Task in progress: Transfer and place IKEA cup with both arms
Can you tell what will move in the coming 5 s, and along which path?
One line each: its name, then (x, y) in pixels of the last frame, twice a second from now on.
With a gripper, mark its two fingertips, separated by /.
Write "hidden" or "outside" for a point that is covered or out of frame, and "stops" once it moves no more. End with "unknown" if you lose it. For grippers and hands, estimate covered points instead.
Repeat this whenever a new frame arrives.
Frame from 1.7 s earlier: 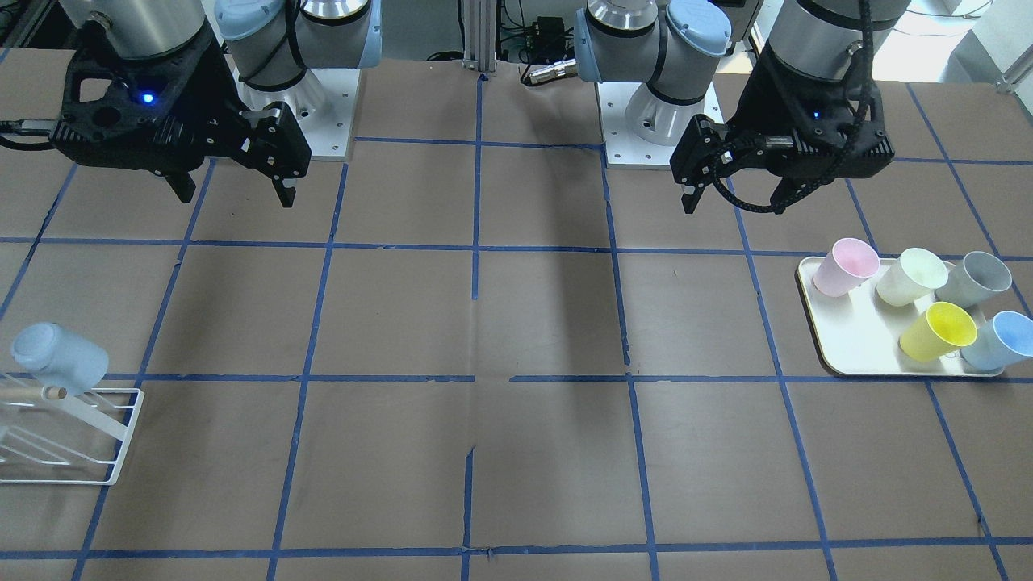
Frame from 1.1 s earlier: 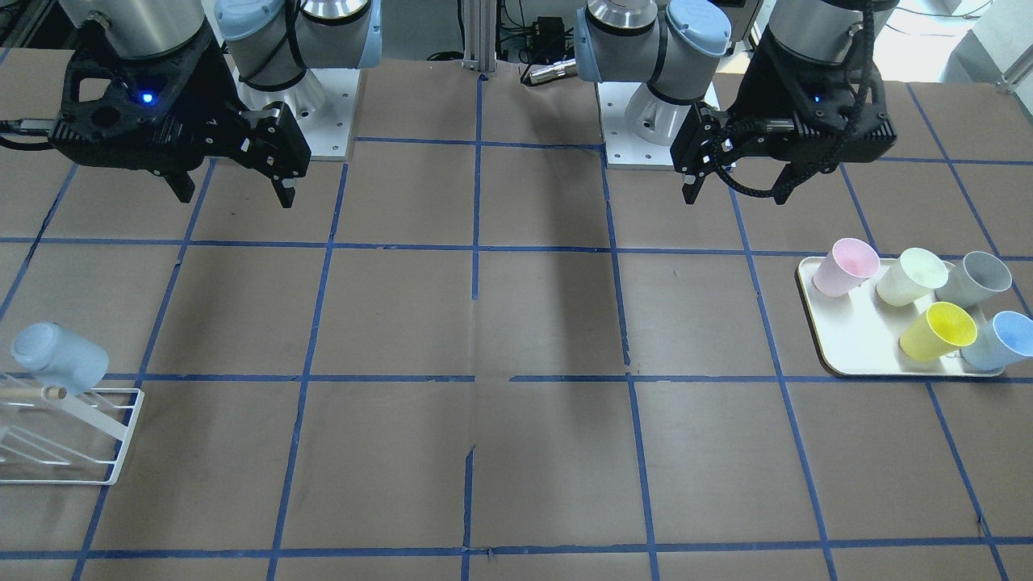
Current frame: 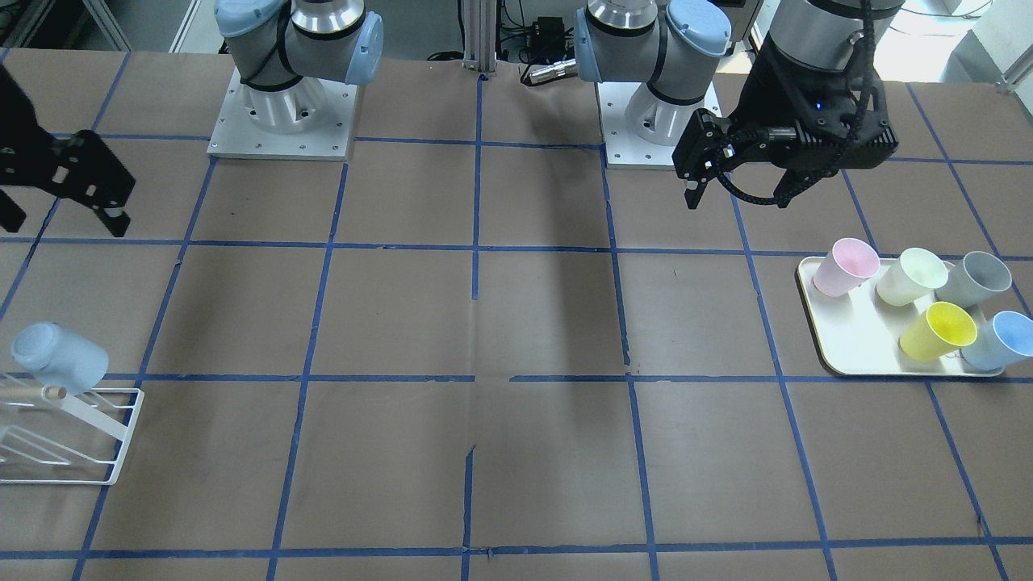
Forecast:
light blue cup: (60, 355) (60, 355) (60, 355) (60, 355) (60, 355) (60, 355) (60, 355) (60, 355) (61, 357) (60, 355) (47, 333)
robot's right gripper: (124, 227)/(29, 223) (40, 246)/outside (50, 294)/outside (71, 329)/outside (71, 337)/outside (85, 337)/(14, 343) (90, 341)/(20, 347) (88, 348)/(19, 354) (86, 350)/(23, 354) (79, 352)/(27, 355) (72, 348)/(18, 352)

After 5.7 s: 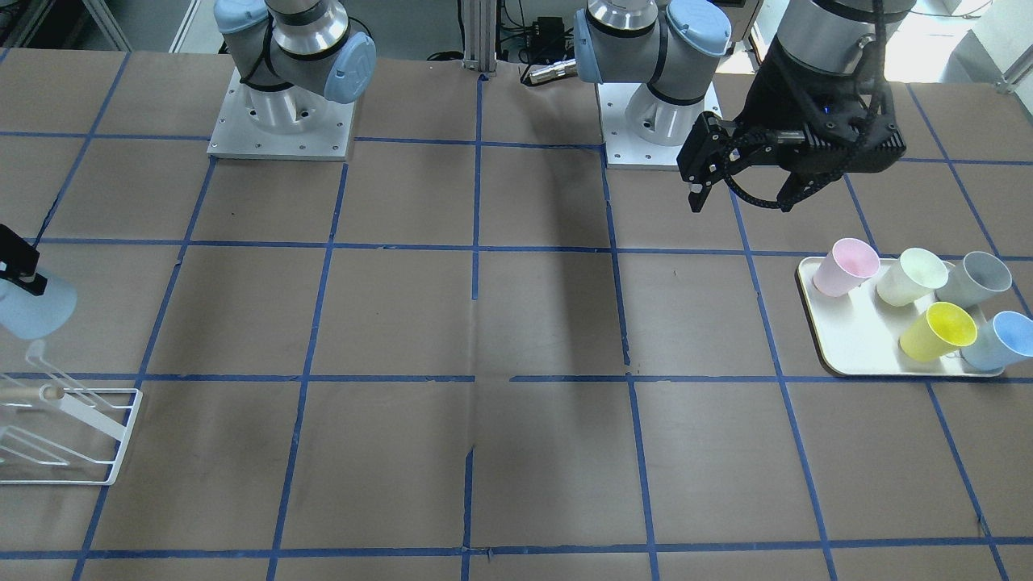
light blue cup: (29, 300) (111, 235) (201, 175) (297, 133) (364, 108) (430, 84) (470, 69) (481, 64) stops
robot's left gripper: (777, 207)/(697, 207) (777, 207)/(697, 207) (744, 205)/(668, 198) (701, 204)/(642, 184) (613, 196)/(580, 158) (561, 171)/(546, 117) (525, 150)/(514, 87) (518, 137)/(507, 72) (517, 128)/(510, 58) (512, 123)/(512, 48) (508, 129)/(508, 59)
robot's right gripper: (43, 287)/outside (108, 210)/(61, 224) (213, 155)/(187, 182) (301, 107)/(291, 144) (384, 64)/(382, 111) (443, 51)/(439, 98) (470, 42)/(463, 89) (477, 37)/(469, 85) stops

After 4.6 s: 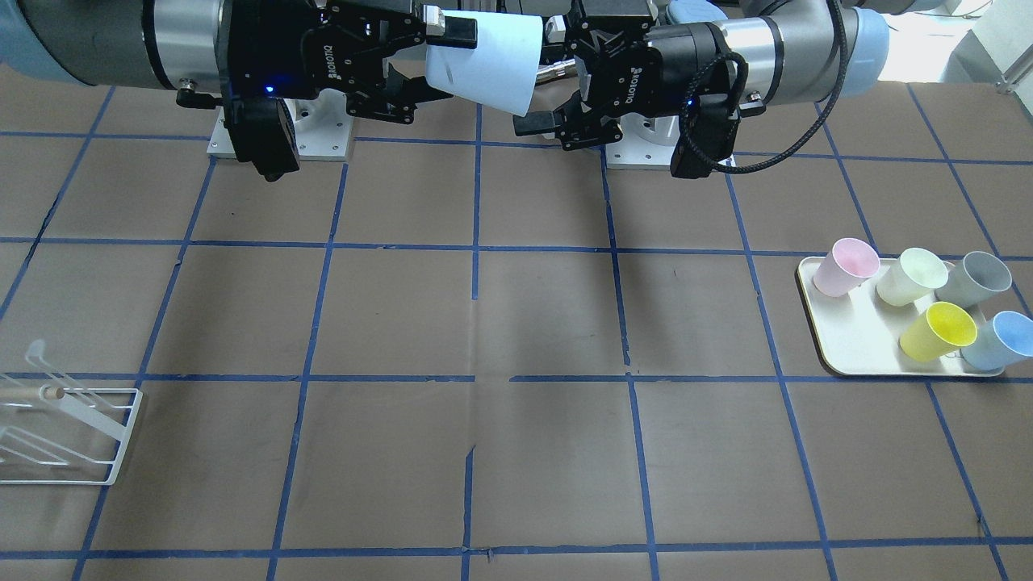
light blue cup: (486, 61) (486, 61) (486, 61) (487, 59) (492, 52) (496, 44) (508, 55) (530, 117) (614, 171) (711, 224) (796, 265)
robot's left gripper: (511, 122)/(512, 47) (507, 130)/(508, 61) (501, 122)/(501, 66) (496, 109)/(495, 68) (493, 89)/(492, 67) (493, 75)/(493, 70) (504, 76)/(503, 72) (534, 138)/(533, 135) (621, 218)/(620, 217) (726, 251)/(724, 251) (824, 264)/(822, 264)
robot's right gripper: (477, 35)/(469, 84) (477, 34)/(468, 83) (477, 35)/(469, 84) (477, 36)/(468, 84) (477, 36)/(469, 84) (471, 26)/(462, 87) (445, 23)/(438, 89) (398, 68)/(384, 122) (361, 135)/(317, 165) (297, 189)/(229, 190) (301, 223)/(223, 211)

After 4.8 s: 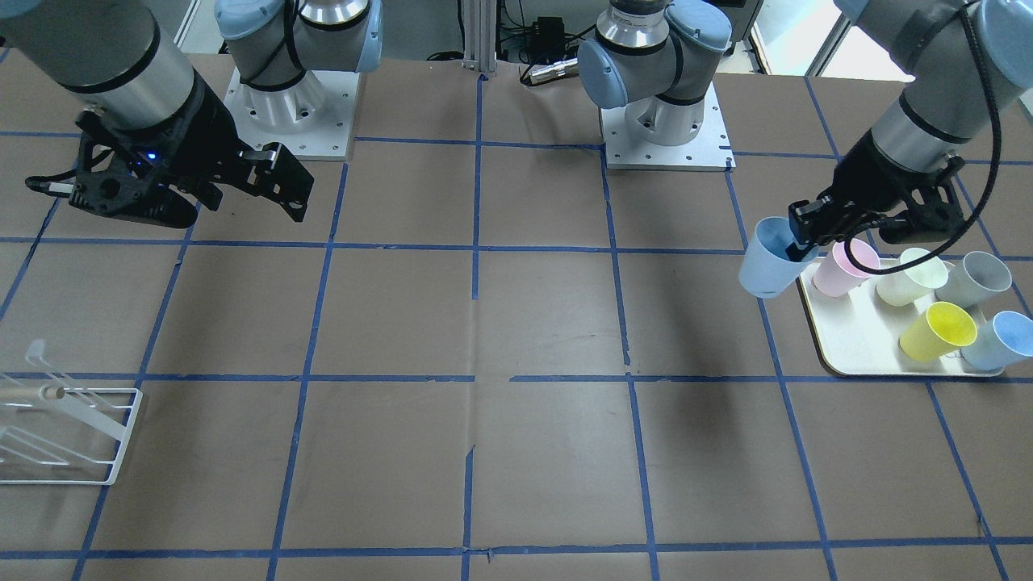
light blue cup: (775, 258) (835, 279) (874, 296) (873, 307) (872, 318) (872, 320) (872, 321) (870, 321) (866, 320) stops
robot's left gripper: (794, 258)/(792, 258) (867, 278)/(864, 278) (896, 307)/(894, 307) (899, 324)/(897, 324) (890, 325)/(888, 325) (882, 323)/(880, 323) (885, 324)/(870, 322) (888, 324)/(866, 321) (880, 323)/(874, 322) (888, 323)/(863, 318) (900, 315)/(871, 310)
robot's right gripper: (299, 212)/(223, 202) (297, 231)/(217, 219) (292, 238)/(210, 226) stops

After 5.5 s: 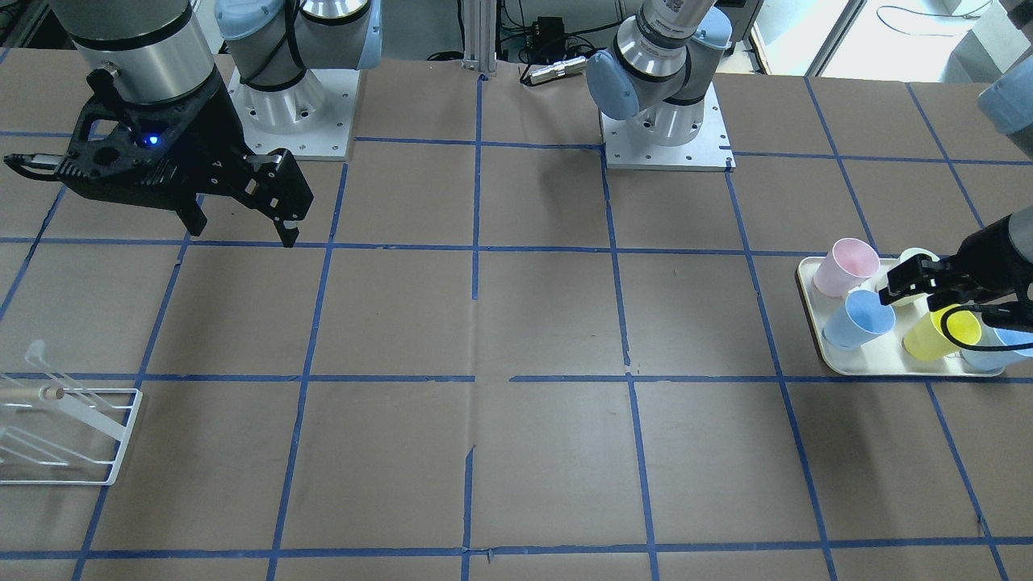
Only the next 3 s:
robot's left gripper: (922, 305)/(881, 300) (853, 284)/(792, 287) (764, 230)/(689, 234) (767, 210)/(689, 212) (777, 207)/(698, 207) stops

